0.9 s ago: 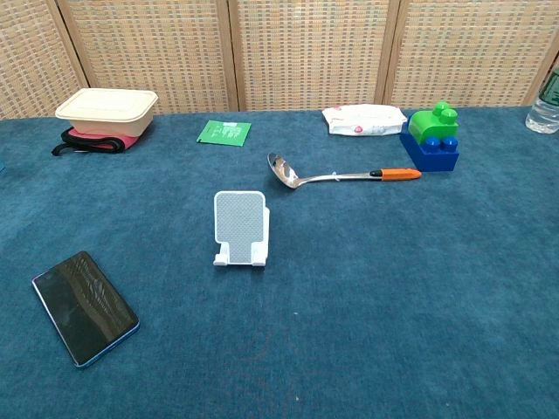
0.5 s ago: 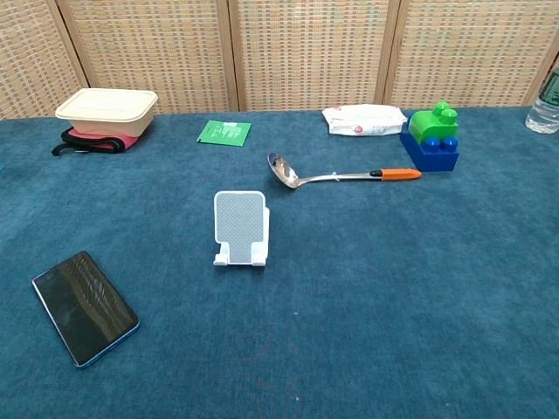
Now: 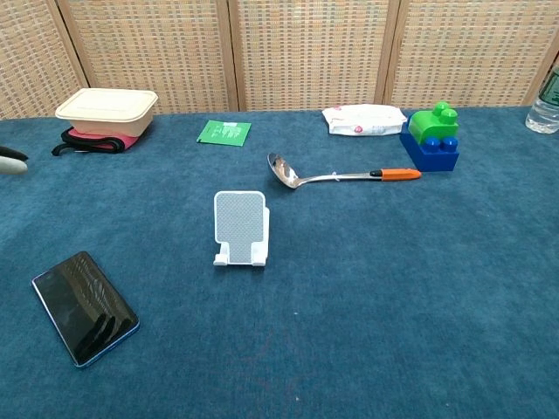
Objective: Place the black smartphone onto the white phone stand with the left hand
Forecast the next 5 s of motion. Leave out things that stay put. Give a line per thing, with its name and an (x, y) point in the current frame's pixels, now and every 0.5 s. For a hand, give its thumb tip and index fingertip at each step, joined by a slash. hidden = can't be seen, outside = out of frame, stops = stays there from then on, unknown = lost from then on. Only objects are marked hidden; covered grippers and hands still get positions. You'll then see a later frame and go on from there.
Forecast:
black smartphone: (85, 307) (85, 307) (85, 307) (85, 307) (78, 300) (75, 267) (145, 150) (183, 172) (202, 180) (221, 190) (231, 201)
silver five-fingered robot hand: (0, 240)/(25, 168) (0, 295)/(86, 233) (9, 318)/(110, 259) (26, 328)/(128, 277) (36, 322)/(119, 277) (36, 286)/(116, 244) (105, 148)/(190, 132) (152, 166)/(229, 173) (173, 179)/(245, 190) (192, 192)/(262, 205) (200, 203)/(275, 218)

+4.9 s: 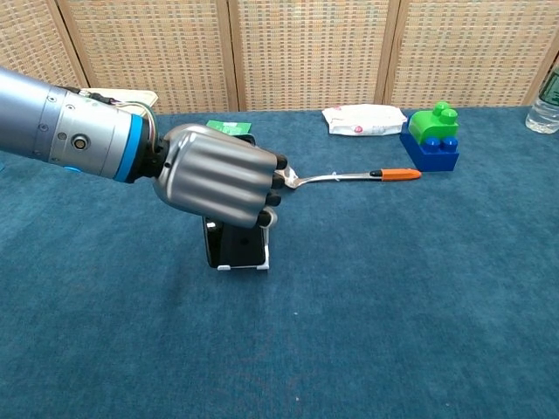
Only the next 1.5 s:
silver five-fingered robot hand: (201, 205)/(270, 219) (196, 196)/(293, 214) (193, 131)/(316, 139) outside

